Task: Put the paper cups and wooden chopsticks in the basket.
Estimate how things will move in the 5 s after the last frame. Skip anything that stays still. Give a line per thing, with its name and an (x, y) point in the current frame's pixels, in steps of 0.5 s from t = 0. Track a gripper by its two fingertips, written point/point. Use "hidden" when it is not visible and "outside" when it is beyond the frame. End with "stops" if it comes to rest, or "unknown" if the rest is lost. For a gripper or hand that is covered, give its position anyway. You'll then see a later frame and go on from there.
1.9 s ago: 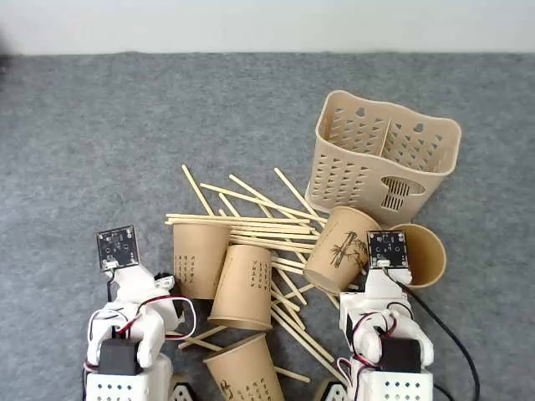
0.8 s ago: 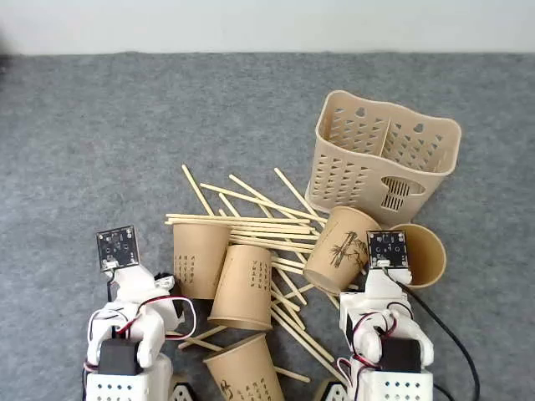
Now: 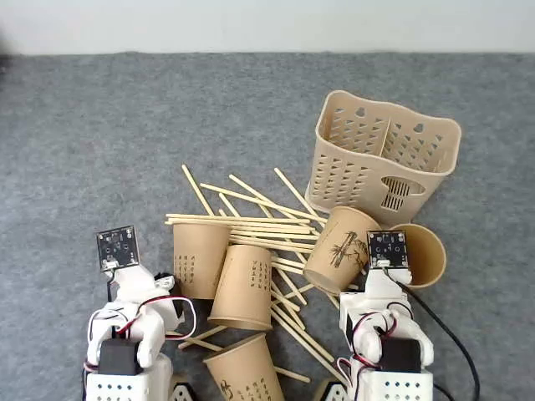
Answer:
brown paper cup: (410, 259) (411, 259) (415, 256) (411, 261) (406, 263) (426, 254) (458, 241) (490, 228) (483, 194) (466, 154) (448, 135)
right gripper: (369, 299)/(380, 299) (375, 295)/(385, 294) (402, 273)/(412, 268) (405, 268)/(417, 262) (393, 269)/(410, 262) (405, 263)/(422, 255) (433, 254)/(446, 248) (461, 245)/(470, 240) (456, 212)/(464, 207) (443, 172)/(450, 167) (426, 155)/(436, 148)

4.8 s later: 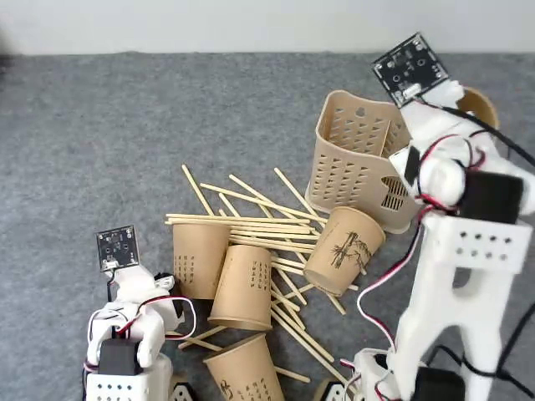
brown paper cup: (456, 130) (436, 143) (415, 155) stops
brown paper cup: (344, 250) (344, 250) (344, 250) (344, 250) (344, 250) (343, 251) (338, 247) (333, 238) stops
right gripper: (435, 149)/(442, 144) (412, 165)/(426, 155) (390, 180)/(410, 165) (377, 212)/(396, 198) (364, 243)/(383, 231) (360, 255)/(379, 242) (341, 267)/(358, 252) (330, 269)/(347, 253) (349, 260)/(366, 245) (366, 256)/(383, 242) (334, 269)/(349, 253)

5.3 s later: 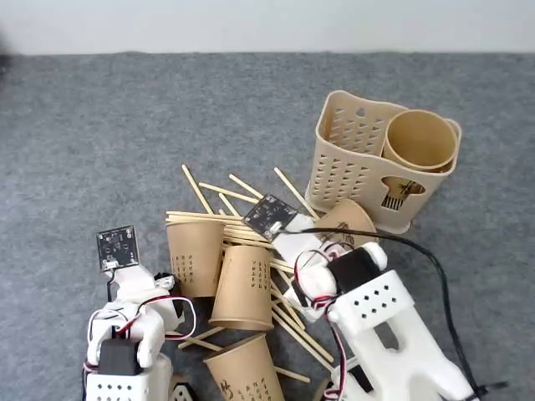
brown paper cup: (336, 239) (335, 239) (334, 239) (336, 238) (336, 238) (337, 240) (334, 239) (328, 237) (322, 234) (317, 229) (318, 230)
right gripper: (315, 277)/(329, 260) (341, 272)/(356, 257) (368, 267)/(383, 254) (380, 264)/(396, 251) (336, 259)/(352, 243) (336, 259)/(352, 243) (377, 253)/(395, 239) (386, 252)/(405, 238) (369, 255)/(387, 242) (354, 255)/(372, 241) (353, 255)/(370, 241)

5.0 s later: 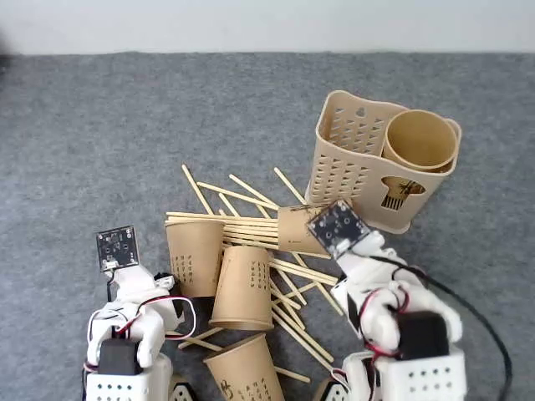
brown paper cup: (318, 230) (318, 230) (318, 230) (318, 211) (314, 207) (344, 171) (448, 117) (471, 92) (462, 94) (449, 108) (435, 121)
right gripper: (353, 255)/(370, 241) (349, 246)/(369, 231) (341, 235)/(366, 220) (339, 230)/(354, 220) (340, 225)/(347, 218) (375, 191)/(383, 184) (476, 135)/(482, 128) (495, 107)/(499, 99) (487, 103)/(490, 94) (477, 116)/(480, 102) (468, 128)/(471, 110)

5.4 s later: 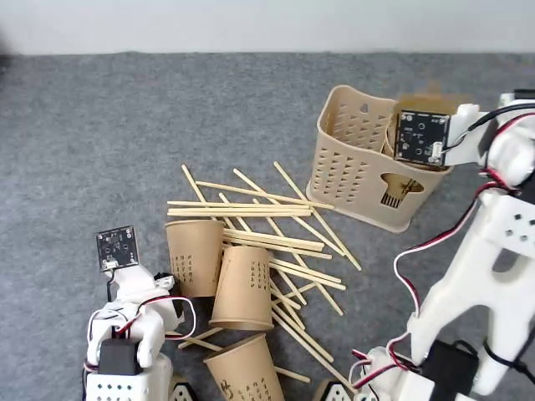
brown paper cup: (424, 132) (417, 146) stops
brown paper cup: (243, 288) (243, 288) (243, 288) (243, 288) (243, 288) (243, 288) (240, 264) (236, 259) (242, 255) (261, 217) (338, 169)
brown paper cup: (195, 256) (195, 256) (195, 256) (195, 256) (195, 256) (195, 256) (185, 250) stops
right gripper: (460, 139)/(463, 116) (442, 147)/(451, 124) (372, 188)/(385, 168) (311, 256)/(321, 237) (262, 323)/(267, 305) (261, 327)/(264, 307) (260, 294)/(267, 276) (256, 280)/(261, 269) (260, 260)/(266, 251) (283, 225)/(290, 217) (367, 179)/(376, 169)

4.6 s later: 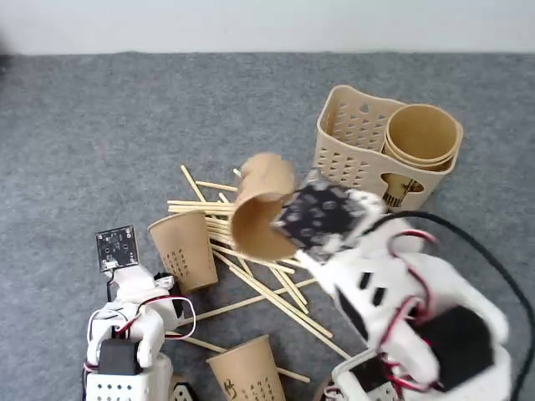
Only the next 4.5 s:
brown paper cup: (265, 208) (356, 159) (384, 144) (412, 130) (428, 124) (425, 130) (421, 137) stops
right gripper: (288, 217)/(296, 209) (386, 170)/(395, 160) (411, 143)/(421, 134) (436, 116)/(446, 109) (430, 119)/(441, 113) (378, 167)/(389, 160) (326, 214)/(338, 208) (280, 260)/(293, 255) (258, 295)/(271, 290) (244, 330)/(260, 322)

